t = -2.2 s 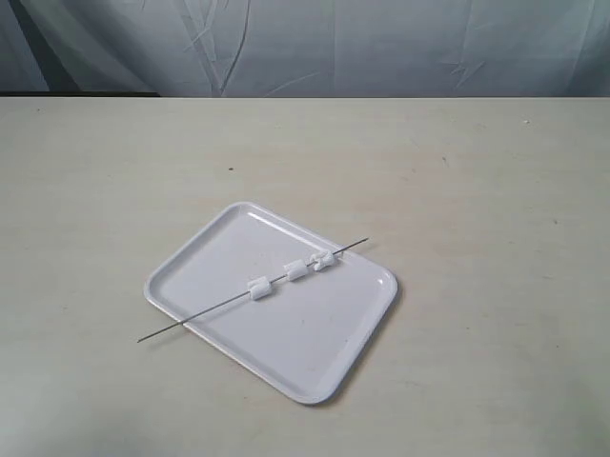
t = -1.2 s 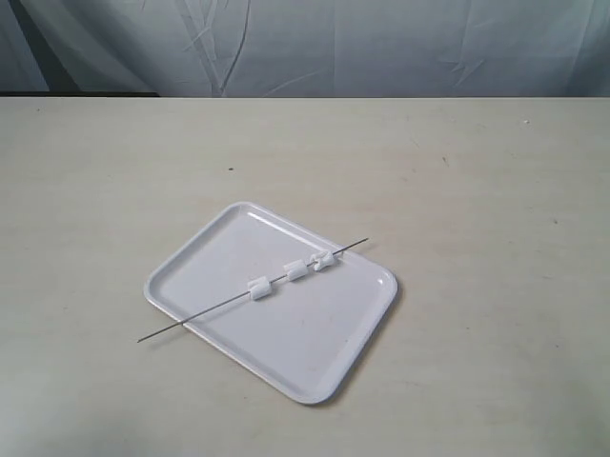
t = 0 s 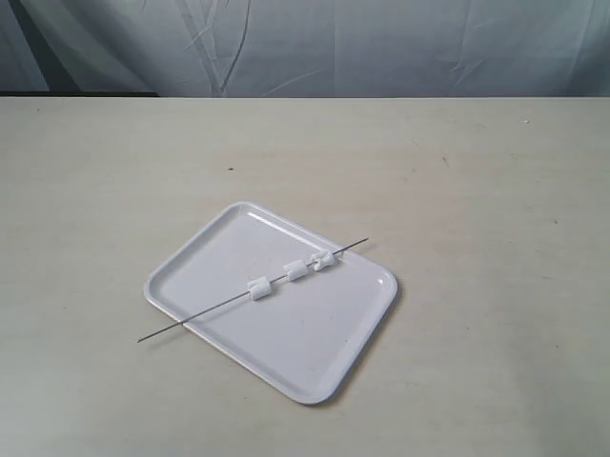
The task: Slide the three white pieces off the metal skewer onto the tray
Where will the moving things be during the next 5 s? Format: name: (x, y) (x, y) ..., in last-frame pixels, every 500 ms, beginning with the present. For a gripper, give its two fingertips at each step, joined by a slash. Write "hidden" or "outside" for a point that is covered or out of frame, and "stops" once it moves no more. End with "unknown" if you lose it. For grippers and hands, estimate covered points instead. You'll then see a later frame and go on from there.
robot's left gripper: outside outside outside (153, 216)/(158, 220) (150, 247)/(160, 256) (213, 306)/(224, 314) (206, 175)/(206, 195) (120, 218)/(149, 235) (142, 310)/(160, 340) (179, 287)/(190, 315) (204, 294)/(213, 317)
robot's right gripper: outside outside outside (418, 115)/(419, 115) (405, 160)/(405, 160) (408, 160)/(409, 159) (409, 160)/(409, 160) (406, 162)/(406, 161) (393, 166)/(394, 166) (379, 171)/(380, 170) (379, 171)/(380, 170)

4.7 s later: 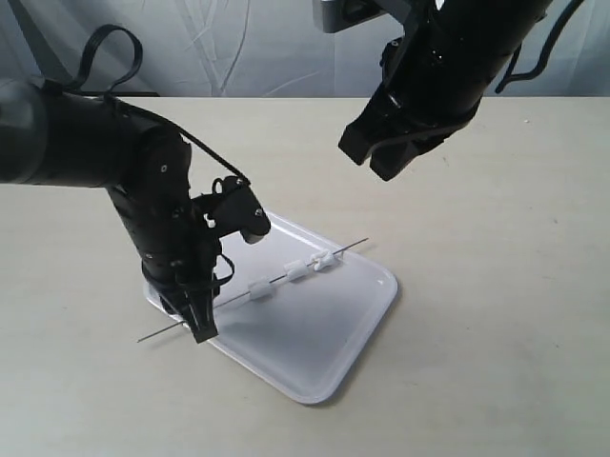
metal skewer: (253, 290) (253, 290) (253, 290) (253, 287) (250, 284) (225, 290) (192, 290) (175, 293) (169, 294) (175, 290) (187, 287)
white marshmallow piece: (323, 260) (323, 260) (323, 260) (323, 257) (320, 252) (300, 240) (260, 203) (234, 198) (225, 199) (229, 191) (238, 183)
white marshmallow piece: (295, 270) (295, 270) (295, 270) (295, 268) (294, 263) (274, 256) (236, 234) (212, 235) (202, 238) (207, 231) (219, 225)
white marshmallow piece: (259, 288) (259, 288) (259, 288) (260, 285) (257, 281) (234, 283) (199, 282) (176, 293) (168, 298) (175, 292) (187, 289)
robot's left gripper: (189, 290)/(199, 316) (206, 293)/(216, 315) (210, 299)/(216, 313) (213, 302)/(217, 309) (215, 305)/(215, 306) (189, 317)/(190, 318) (164, 327)/(165, 329) (145, 361)/(147, 363) (144, 362)/(145, 363) (147, 358)/(149, 359) (166, 364)/(168, 366)
robot's right gripper: (379, 171)/(380, 170) (379, 171)/(380, 170) (379, 171)/(380, 170) (379, 171)/(380, 170) (386, 171)/(386, 171) (411, 324)/(427, 314) (336, 242)/(353, 250) (273, 230)/(275, 230) (313, 203)/(336, 152) (346, 224)/(375, 204) (276, 240)/(303, 230)

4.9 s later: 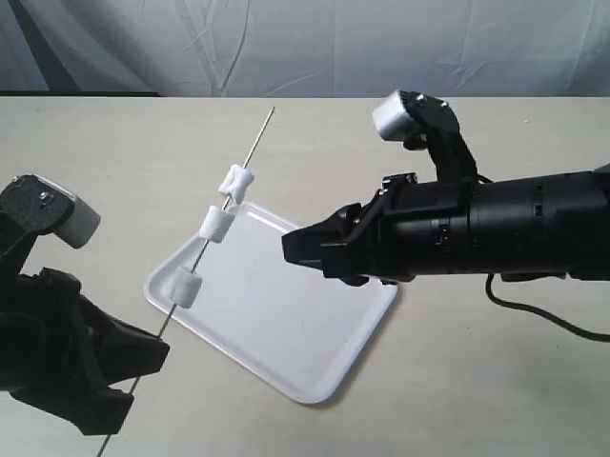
metal skewer: (185, 285) (196, 295) (207, 303) (216, 302) (214, 299) (209, 306) (205, 313) (200, 336) (187, 355) (183, 351) (191, 351)
white marshmallow piece: (236, 183) (246, 186) (256, 189) (264, 187) (262, 180) (264, 169) (267, 157) (288, 126) (327, 132) (318, 241) (304, 309)
white marshmallow piece: (216, 224) (227, 230) (238, 235) (245, 236) (242, 235) (237, 242) (232, 250) (225, 276) (211, 294) (205, 296) (212, 299)
white marshmallow piece: (185, 288) (197, 296) (208, 304) (215, 306) (213, 307) (208, 314) (204, 320) (198, 342) (189, 350) (185, 346) (192, 349)
robot's left gripper: (165, 354)/(166, 356) (184, 372)/(185, 374) (190, 378)/(192, 380) (199, 384)/(200, 385) (198, 382)/(200, 384) (195, 380)/(197, 382) (190, 377)/(191, 379) (184, 407)/(185, 408) (175, 428)/(176, 430) (161, 408)/(163, 409) (167, 412)/(169, 413)
robot's right gripper: (281, 247)/(308, 238) (251, 215)/(278, 204) (236, 196)/(262, 185) (237, 192)/(260, 184) (243, 185)/(253, 182) (245, 185)/(255, 182) (240, 154)/(253, 151) (263, 134)/(276, 132) (307, 92)/(322, 91) (296, 250)/(308, 248) (288, 320)/(310, 317)

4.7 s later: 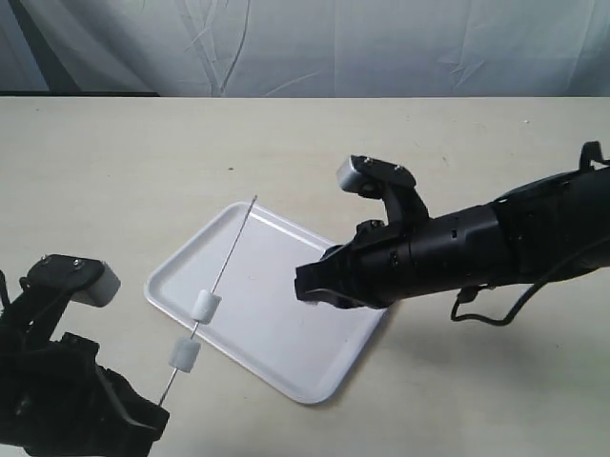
metal skewer: (184, 355) (195, 348) (206, 341) (213, 335) (216, 332) (214, 341) (212, 347) (210, 349) (204, 351) (187, 354) (185, 360)
white marshmallow piece: (311, 291) (299, 320) (288, 349) (283, 361) stops
white marshmallow piece: (205, 307) (216, 294) (227, 281) (233, 271) (236, 264) (240, 262) (242, 262) (240, 262) (236, 250) (218, 189) (262, 153)
white marshmallow piece: (185, 354) (196, 345) (208, 337) (215, 331) (217, 330) (215, 340) (212, 347) (210, 349) (204, 352) (186, 353) (181, 376)
robot's left gripper: (162, 421)/(164, 422) (169, 404)/(171, 405) (197, 394)/(198, 395) (204, 403)/(206, 404) (206, 403)/(207, 404) (200, 416)/(201, 416) (198, 421)/(199, 422) (195, 425)/(197, 426) (189, 433)/(191, 434) (180, 439)/(181, 440) outside
robot's right gripper: (295, 287)/(307, 286) (273, 326)/(294, 323) (227, 329)/(250, 322) (202, 285)/(225, 280) (210, 280)/(229, 277) (216, 278)/(229, 276) (219, 277)/(231, 275) (220, 276)/(235, 274) (211, 251)/(221, 250) (197, 188)/(206, 188) (241, 107)/(251, 108)

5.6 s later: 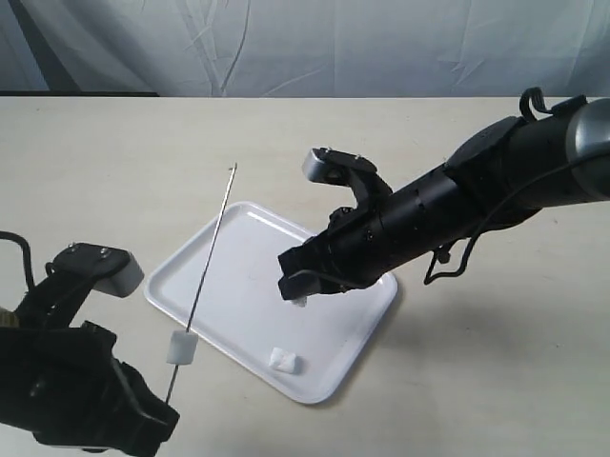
metal skewer: (187, 335) (200, 308) (222, 272) (231, 260) (228, 273) (220, 296) (197, 337) (173, 339) (183, 328) (210, 330) (200, 331)
white marshmallow piece: (298, 291) (266, 343) stops
white marshmallow piece: (182, 348) (200, 306) (221, 279) (230, 266) (232, 257) (237, 244) (257, 192) (298, 241) (298, 303) (267, 318) (267, 318)
robot's left gripper: (172, 422)/(174, 423) (195, 375)/(197, 376) (231, 343)/(232, 344) (239, 334)/(241, 334) (235, 331)/(237, 331) (222, 333)/(224, 334) (175, 437)/(176, 438) (136, 398)/(138, 399) (157, 374)/(159, 375) (182, 365)/(183, 366) (171, 335)/(185, 343)
robot's right gripper: (279, 291)/(295, 289) (232, 294)/(253, 292) (203, 273)/(221, 275) (200, 267)/(218, 270) (200, 263)/(216, 266) (205, 260)/(215, 262) (234, 160)/(243, 163) (298, 248)/(310, 245) (300, 288)/(326, 280) (313, 275)/(336, 259) (318, 262)/(341, 242)

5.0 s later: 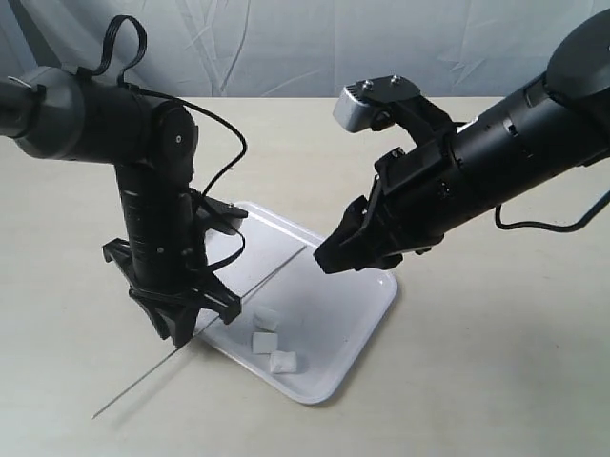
robot's left gripper: (171, 335)/(185, 343) (160, 292)/(176, 301) outside outside outside outside outside outside outside outside outside
robot's right gripper: (318, 262)/(341, 242) (340, 253)/(361, 225) (384, 230)/(411, 198) (529, 348)/(554, 289) (528, 351)/(553, 306) (528, 351)/(553, 307) outside outside outside outside outside

